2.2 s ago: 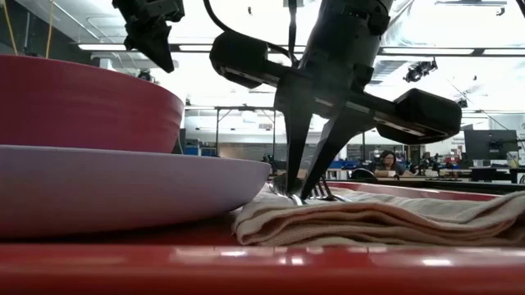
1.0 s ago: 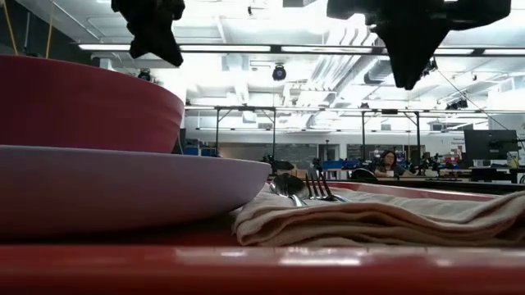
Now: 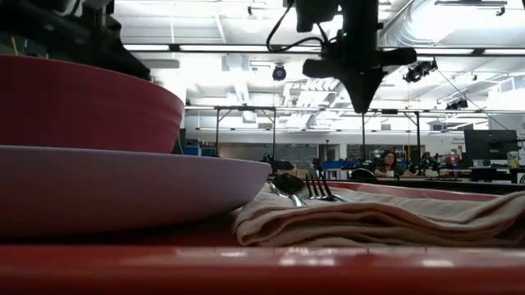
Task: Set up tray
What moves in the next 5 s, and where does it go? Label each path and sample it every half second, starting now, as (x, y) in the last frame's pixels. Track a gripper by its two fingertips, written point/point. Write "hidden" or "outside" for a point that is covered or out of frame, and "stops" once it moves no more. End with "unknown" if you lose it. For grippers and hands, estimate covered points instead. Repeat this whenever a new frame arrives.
knife with cream handle: hidden hidden hidden hidden hidden hidden hidden hidden hidden (378, 126) (375, 104)
robot's left gripper: (145, 62)/(146, 55) (141, 85)/(141, 78) (136, 78)/(135, 71) (132, 68)/(130, 61) (130, 69)/(128, 62) (129, 71)/(127, 64) (126, 77)/(125, 70) (125, 79)/(124, 72) stops
robot's right gripper: (360, 113)/(362, 113) (352, 122)/(354, 122) (358, 147)/(365, 146) (342, 168)/(359, 169) (340, 175)/(356, 177) (348, 199)/(363, 198) (356, 204)/(363, 203) (361, 194)/(363, 194) (368, 173)/(369, 173) (366, 136)/(367, 136) (368, 107)/(370, 107)

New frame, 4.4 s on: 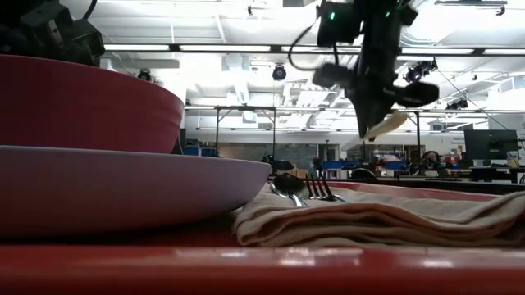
knife with cream handle: (378, 130) (376, 109) (373, 87) (370, 65) (371, 43) (378, 44) (397, 83) (411, 141) (413, 202) (418, 202) (418, 205)
robot's left gripper: (122, 81)/(121, 74) (122, 81)/(120, 74) (121, 81)/(119, 74) (119, 81)/(117, 73) (115, 88)/(113, 82) (114, 90)/(112, 83) (118, 83)/(115, 77) (119, 82)/(116, 75) (118, 79)/(115, 72) stops
robot's right gripper: (364, 142)/(365, 142) (366, 114)/(367, 114) (363, 95)/(364, 96) (352, 96)/(354, 97) (368, 55)/(370, 56) (364, 61)/(368, 61) (374, 108)/(379, 108) (368, 165)/(373, 165) (370, 205)/(375, 205) (372, 205)/(382, 206) (365, 205)/(385, 206)

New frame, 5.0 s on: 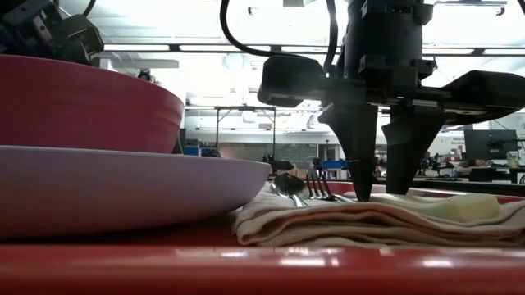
robot's left gripper: (118, 78)/(115, 71) (118, 78)/(115, 70) (118, 42)/(114, 32) (116, 17)/(112, 6) (115, 14)/(110, 4) (112, 15)/(105, 5) (115, 16)/(107, 5) (98, 6)/outside (95, 15)/(83, 5) (99, 21)/(88, 12) (95, 16)/(83, 7)
robot's right gripper: (365, 205)/(385, 206) (359, 154)/(378, 157) (357, 75)/(368, 79) (384, 40)/(391, 42) (397, 47)/(402, 50) (415, 73)/(418, 77) (419, 86)/(420, 93) (424, 64)/(422, 73) (424, 56)/(421, 64) (421, 36)/(416, 45) outside/(428, 5)

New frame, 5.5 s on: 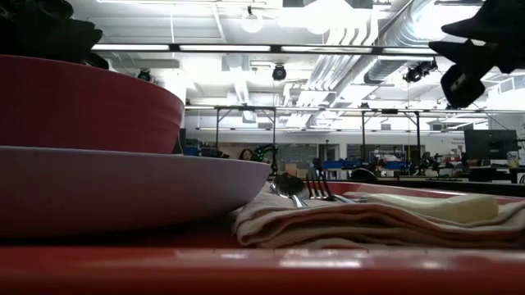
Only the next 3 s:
robot's right gripper: (441, 29)/(433, 40) (449, 43)/(440, 54) stops

